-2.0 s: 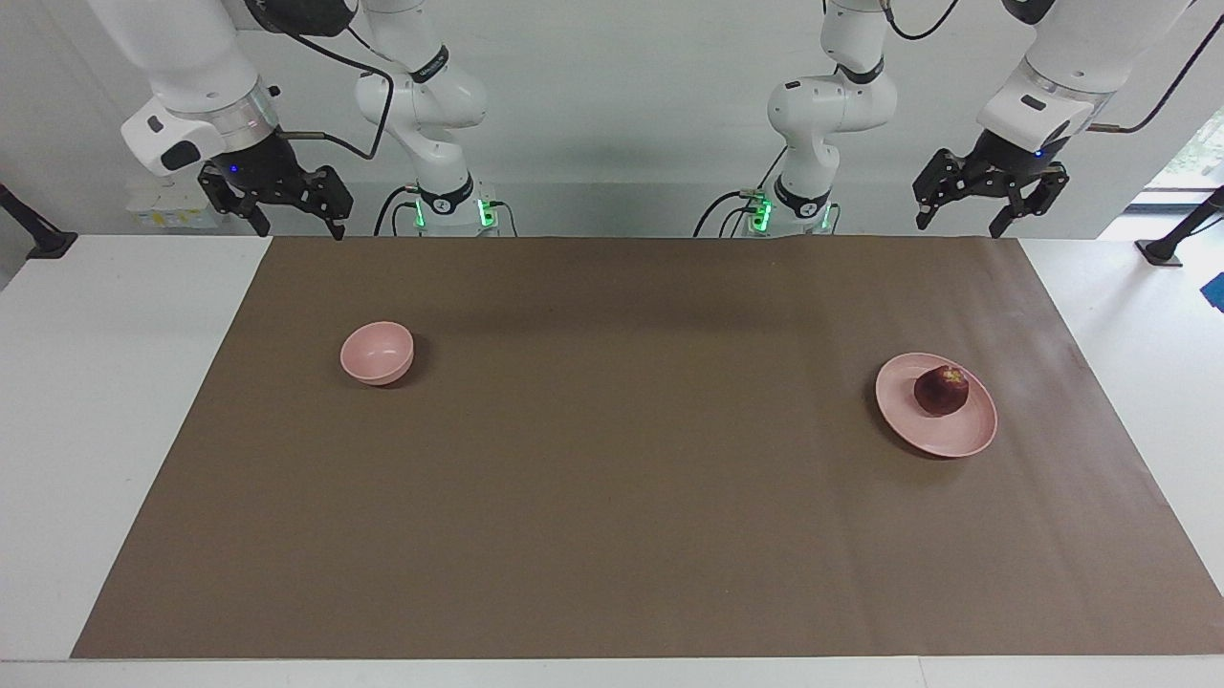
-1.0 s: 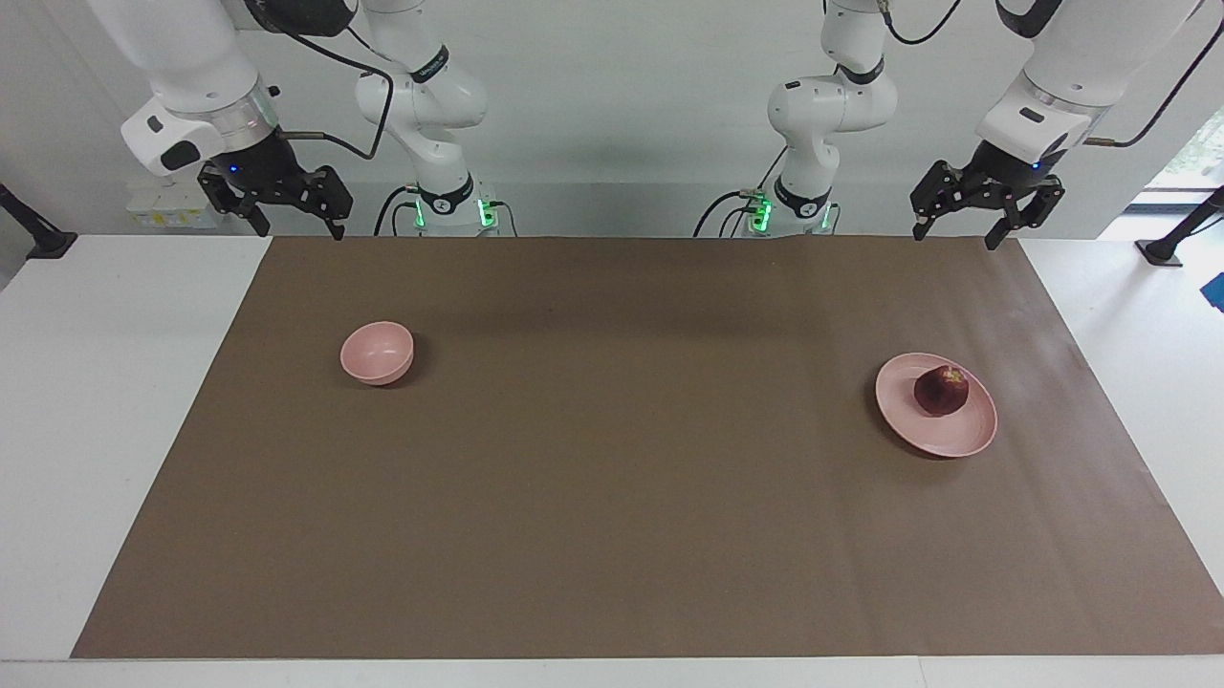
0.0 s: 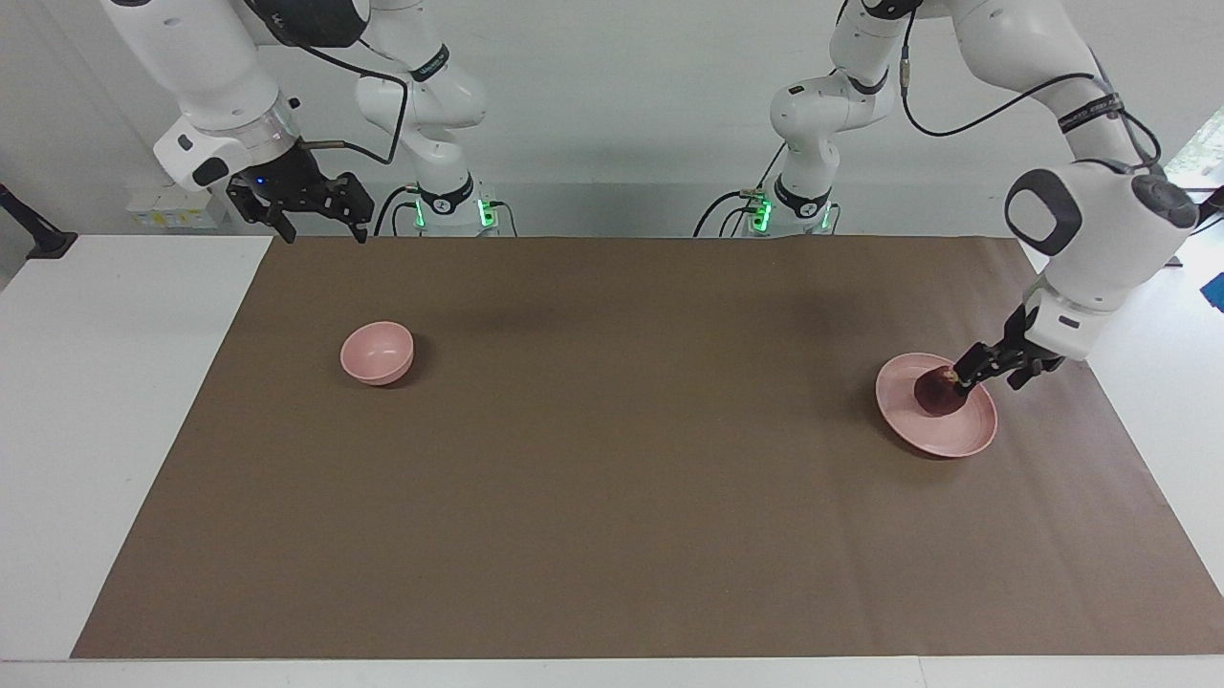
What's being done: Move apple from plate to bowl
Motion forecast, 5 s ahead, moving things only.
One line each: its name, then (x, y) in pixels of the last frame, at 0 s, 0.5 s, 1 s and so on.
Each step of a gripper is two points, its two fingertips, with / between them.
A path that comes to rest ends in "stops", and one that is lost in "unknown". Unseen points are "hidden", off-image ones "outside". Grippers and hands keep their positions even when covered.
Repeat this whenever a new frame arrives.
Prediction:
dark red apple: (941, 390) (933, 385) (927, 380) (925, 380) (924, 383) (925, 393) (876, 384) (795, 353) (715, 316) (691, 302) (674, 288)
robot's left gripper: (963, 392)/(1013, 385) (918, 400)/(962, 391) (908, 388)/(951, 379) (900, 378)/(943, 368) (909, 380)/(939, 373) (921, 392)/(946, 385) (869, 383)/(886, 381) (796, 344)/(810, 347) (712, 301)/(724, 311) (686, 287)/(700, 299) (666, 272)/(682, 285)
robot's right gripper: (293, 237)/(360, 237) (337, 267)/(401, 266) (386, 281)/(447, 286) (404, 280)/(462, 285) (425, 287)/(480, 295) (450, 282)/(501, 292) (512, 281)/(551, 303) (563, 294)/(589, 326) (618, 294)/(642, 329) (634, 286)/(658, 320) (647, 284)/(667, 321)

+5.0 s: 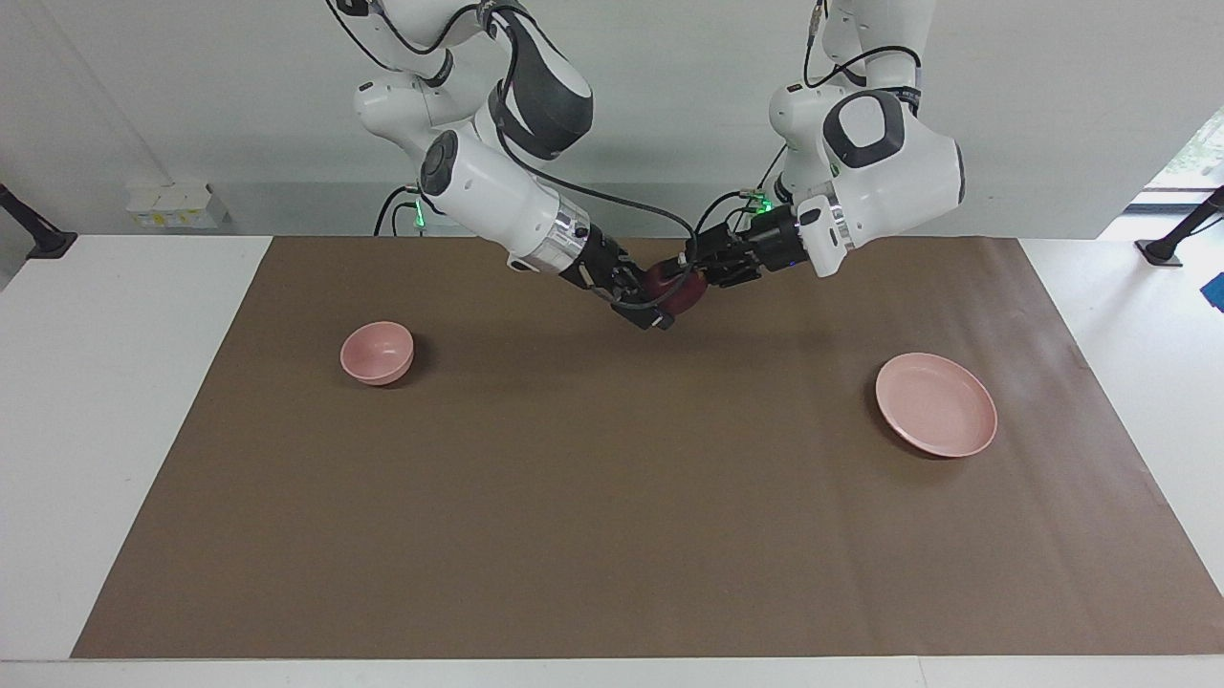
dark red apple: (673, 287) (679, 285) (677, 287) (651, 298) (575, 314) (472, 322) (392, 332) (381, 347) stops
robot's left gripper: (666, 272)/(682, 285) (669, 273)/(685, 286) (672, 265)/(694, 282) (774, 265)/(807, 278) (879, 282)/(930, 282) (913, 266)/(979, 263) (941, 218)/(1010, 213) (932, 226)/(995, 225) (881, 232)/(943, 235) (850, 229)/(913, 231) (902, 208)/(968, 207)
robot's right gripper: (648, 283)/(668, 321) (659, 285)/(675, 314) (660, 286)/(675, 314) (642, 298)/(655, 327) (556, 312)/(575, 337) (439, 333)/(471, 348) (362, 340)/(398, 353) (353, 353)/(386, 366) (349, 351)/(390, 366) (312, 347)/(366, 358) (266, 288)/(332, 296)

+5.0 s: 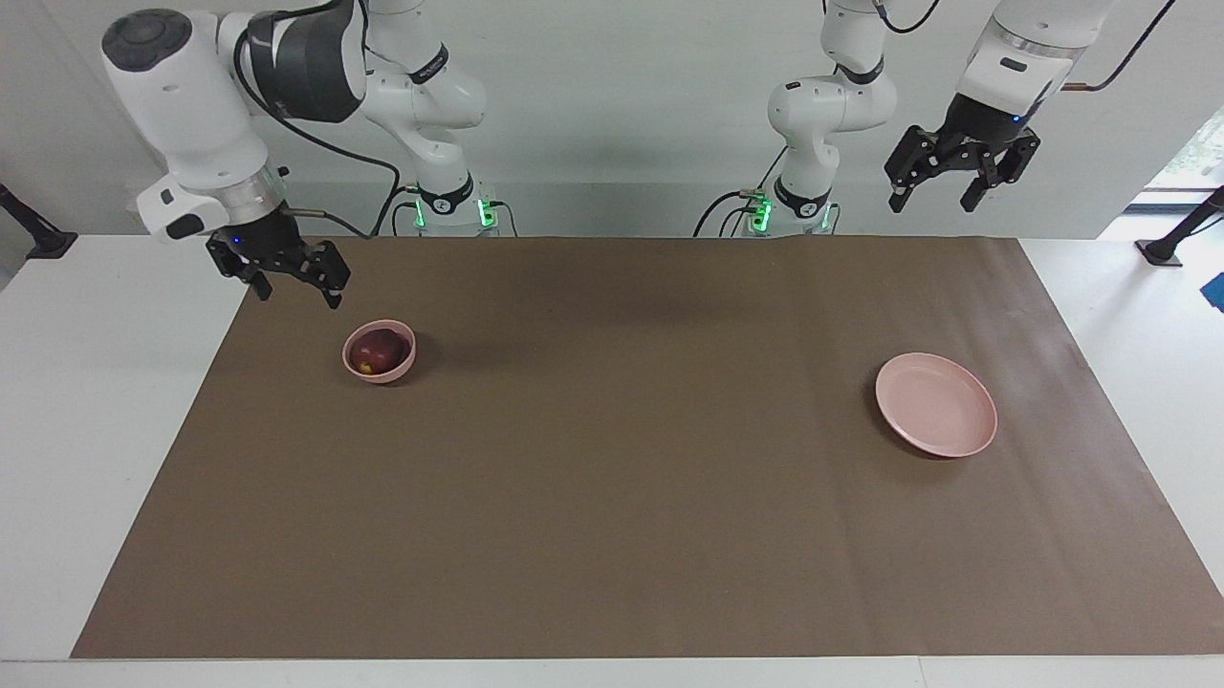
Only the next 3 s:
robot's left gripper: (899, 207)/(965, 206) (934, 207)/(997, 202) stops
robot's right gripper: (269, 295)/(334, 303) (265, 247)/(332, 253) (264, 248)/(332, 252) (260, 228)/(330, 232) stops

